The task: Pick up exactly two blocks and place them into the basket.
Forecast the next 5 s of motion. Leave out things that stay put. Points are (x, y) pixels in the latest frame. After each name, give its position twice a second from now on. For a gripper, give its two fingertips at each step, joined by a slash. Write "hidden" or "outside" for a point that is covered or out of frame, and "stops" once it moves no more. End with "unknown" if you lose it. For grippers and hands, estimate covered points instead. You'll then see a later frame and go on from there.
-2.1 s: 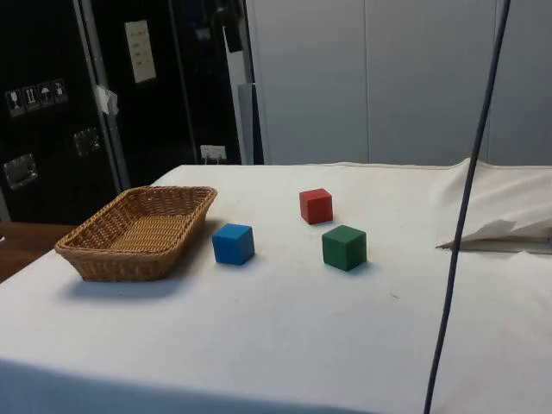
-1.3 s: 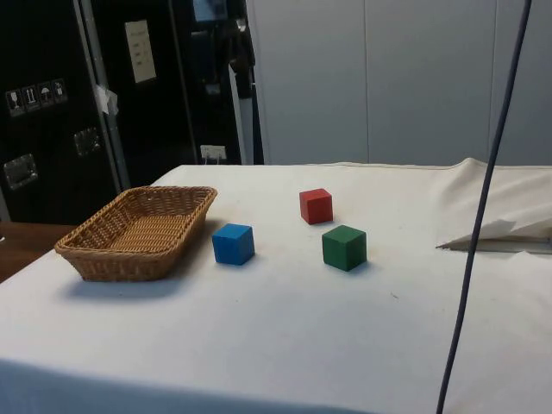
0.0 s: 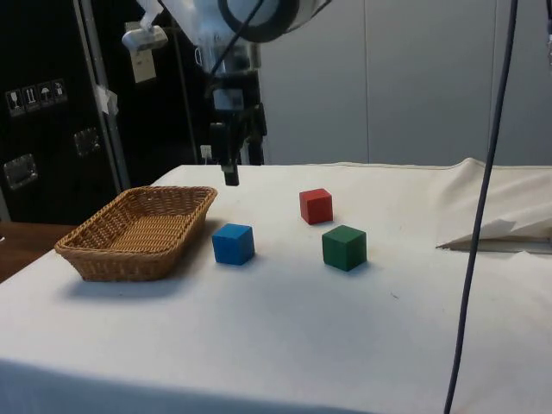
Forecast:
blue cube: (233, 244) (233, 244) (233, 244) (233, 244) (233, 244) (237, 241) (232, 232) (220, 201) (201, 183) (172, 191) (153, 210)
robot gripper: (232, 183)/(256, 163) (226, 203)/(251, 182) (220, 227)/(248, 206) (218, 238)/(247, 218) (220, 250)/(248, 228) (225, 252)/(244, 232) (220, 242)/(238, 223) (208, 211)/(226, 193) (189, 192)/(207, 176) (159, 201)/(178, 184) (139, 220)/(159, 202)

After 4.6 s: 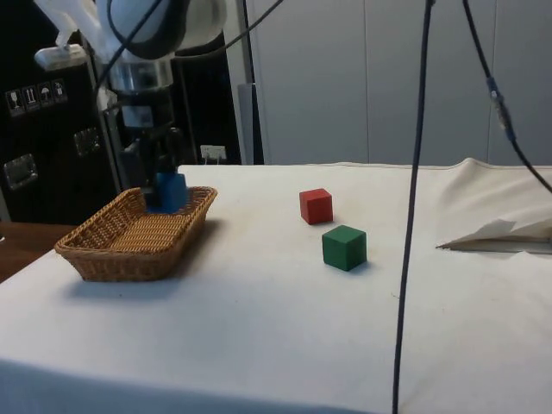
blue cube: (166, 193) (150, 214) (143, 232) (143, 238) stops
robot gripper: (153, 203)/(172, 185) (136, 225)/(156, 206) (126, 240)/(153, 217) (122, 241)/(154, 218) (129, 222)/(163, 201) (144, 193)/(177, 176) (158, 165)/(191, 150) (191, 158)/(220, 144) (231, 162)/(256, 146) (268, 172)/(287, 154) (293, 184)/(309, 166)

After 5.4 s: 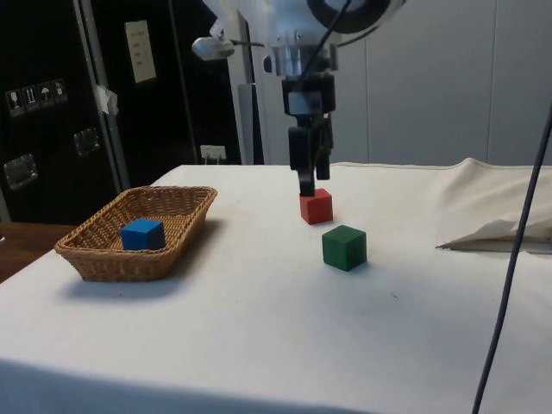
green cube: (344, 248) (344, 248) (344, 248) (344, 248) (344, 248) (344, 248) (345, 247) (342, 244) (328, 225) (307, 200) (283, 182)
robot gripper: (307, 194)/(323, 178) (324, 210)/(340, 194) (342, 226)/(356, 206) (339, 241)/(357, 218) (335, 247)/(355, 224) (334, 249)/(354, 227) (336, 250)/(352, 230) (334, 249)/(346, 232) (321, 229)/(333, 214) (301, 203)/(312, 190) (277, 185)/(287, 173)

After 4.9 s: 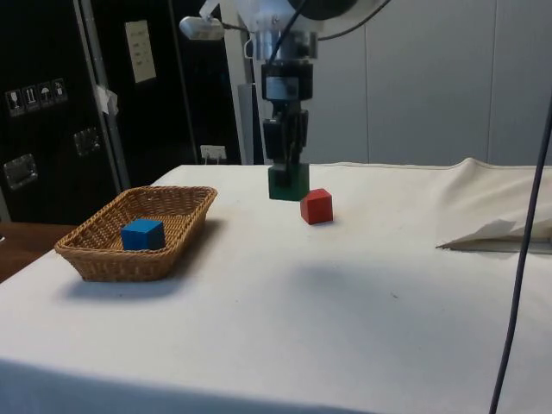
green cube: (289, 182) (259, 178) (228, 165) (197, 163) (178, 178) (173, 195) (168, 213) (166, 220) stops
robot gripper: (283, 185)/(293, 173) (252, 180)/(263, 169) (219, 168)/(233, 157) (188, 166)/(203, 155) (168, 180)/(185, 167) (161, 192)/(181, 178) (155, 204)/(177, 189) (145, 203)/(170, 187) (137, 195)/(164, 177) (139, 193)/(167, 175) (149, 196)/(176, 178)

